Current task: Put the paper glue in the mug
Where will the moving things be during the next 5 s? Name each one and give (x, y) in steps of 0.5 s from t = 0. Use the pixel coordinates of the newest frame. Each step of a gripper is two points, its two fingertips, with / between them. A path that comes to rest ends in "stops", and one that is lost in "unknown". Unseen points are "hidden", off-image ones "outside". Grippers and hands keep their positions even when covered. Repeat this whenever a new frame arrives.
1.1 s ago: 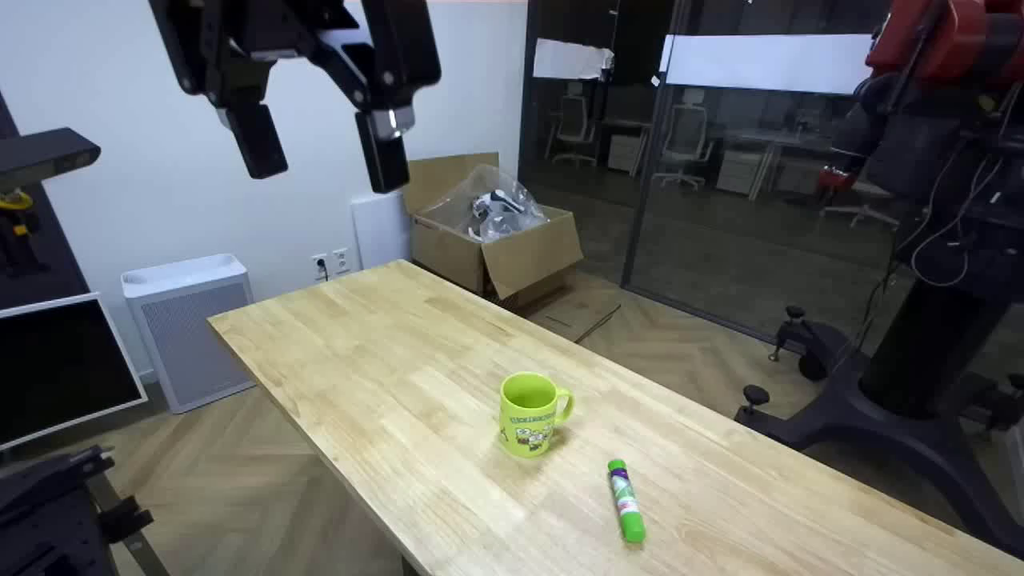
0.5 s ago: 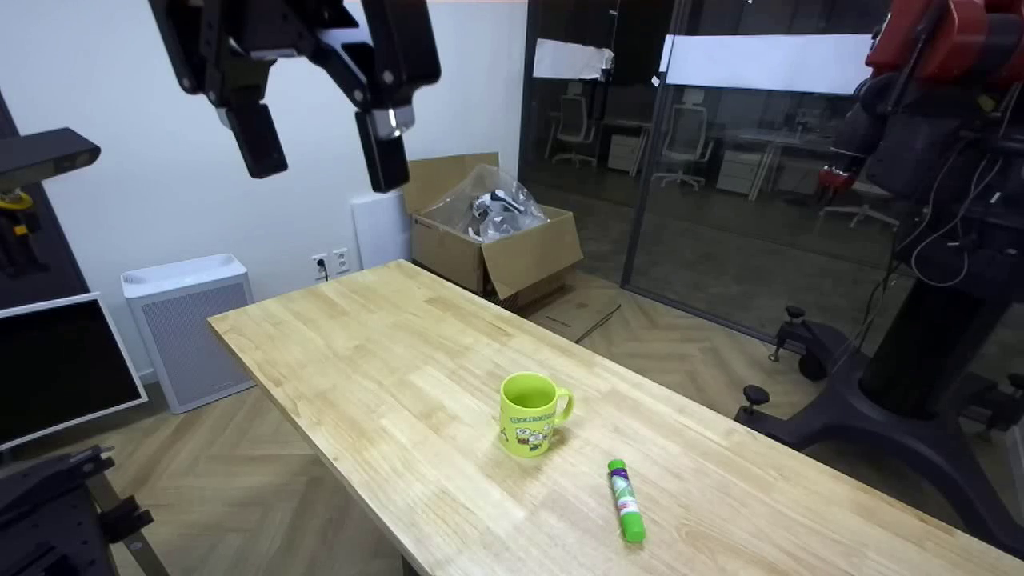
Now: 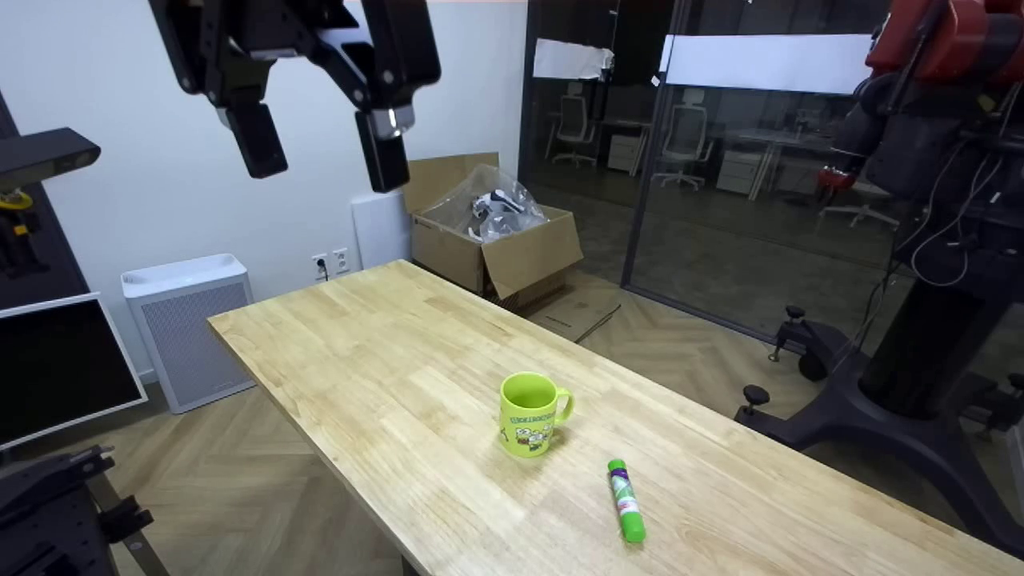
gripper: (393, 180)/(280, 170) (482, 190)/(363, 184) (651, 338)/(521, 320) (664, 354)/(540, 339) (685, 392)/(588, 378) (690, 434)/(606, 412) (686, 461)/(604, 439) (674, 504)/(600, 484) (675, 515)/(604, 500) (668, 504)/(602, 493) (655, 507)/(608, 499)

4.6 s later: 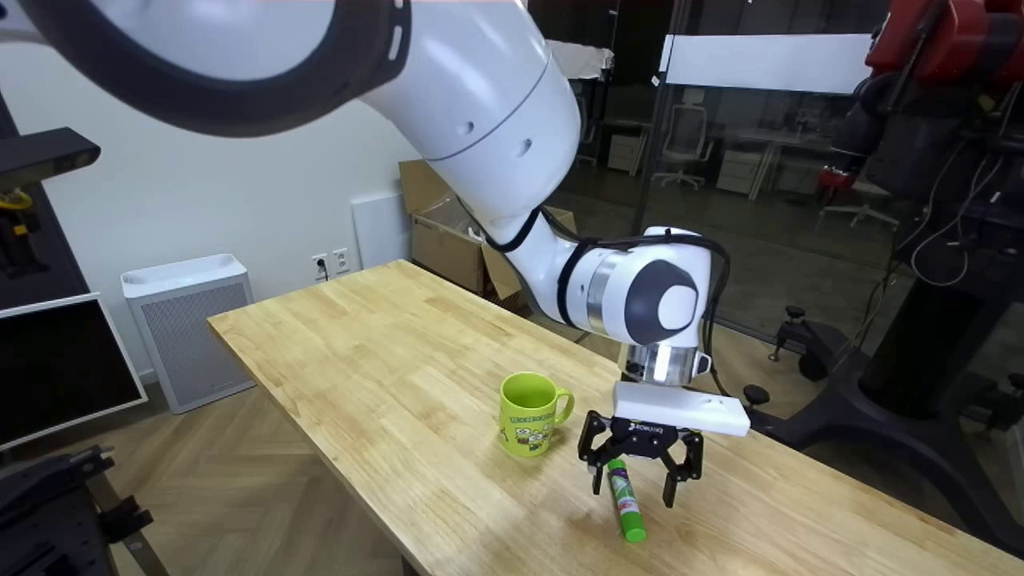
green glue stick: (626, 501) (626, 501) (631, 499) (649, 450) (625, 409) (591, 372) (557, 334) (549, 337) (533, 340) (523, 353) (526, 381)
gripper: (665, 503)/(600, 492) (652, 509)/(611, 501) (642, 509)/(622, 506) (661, 469)/(640, 466) (633, 388)/(611, 384) (563, 344)/(542, 342) (570, 349)/(550, 347) (564, 353)/(547, 351) (545, 345)/(528, 343) (532, 365)/(516, 362) (535, 378)/(517, 375)

